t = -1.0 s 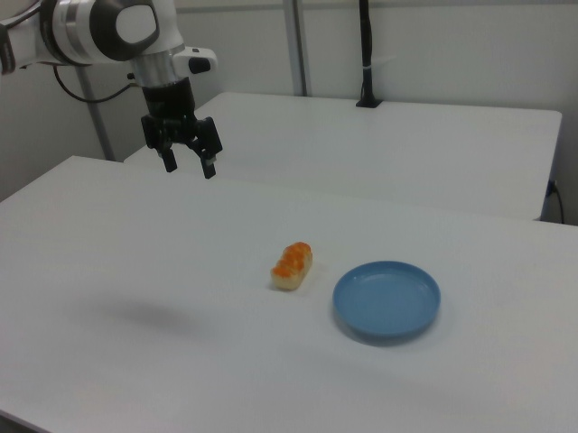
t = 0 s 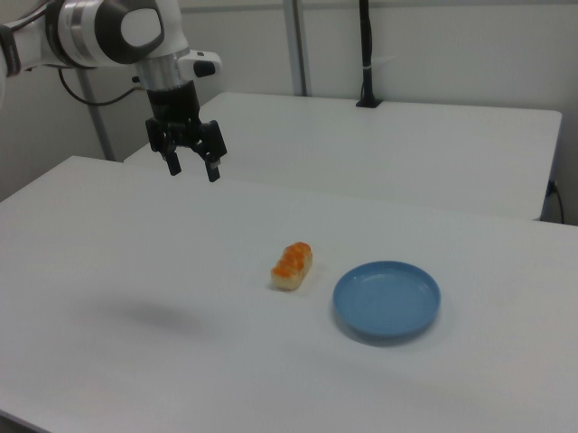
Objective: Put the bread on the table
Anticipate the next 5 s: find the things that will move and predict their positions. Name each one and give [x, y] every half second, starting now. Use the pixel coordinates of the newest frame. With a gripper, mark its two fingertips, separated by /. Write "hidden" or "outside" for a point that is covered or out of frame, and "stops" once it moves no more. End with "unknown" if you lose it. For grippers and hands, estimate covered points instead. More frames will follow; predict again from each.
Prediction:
orange-topped bread roll: [292, 266] [292, 266] [292, 266] [292, 266] [292, 266] [291, 266] [291, 265] [285, 260] stops
gripper: [215, 179]/[180, 174] [257, 204]/[221, 199] [288, 250]/[253, 244] [303, 267]/[269, 260] [309, 267]/[275, 260] [306, 268]/[279, 262] [300, 267]/[287, 265] [294, 261]/[280, 257] [291, 259]/[277, 256] [298, 258]/[268, 250] [297, 254]/[266, 246]

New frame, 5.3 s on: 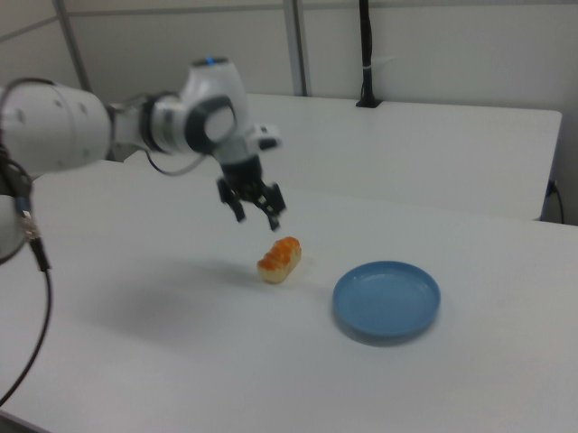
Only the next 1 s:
gripper: [276, 230]/[245, 222] [224, 179]/[191, 172] [210, 177]/[177, 170]

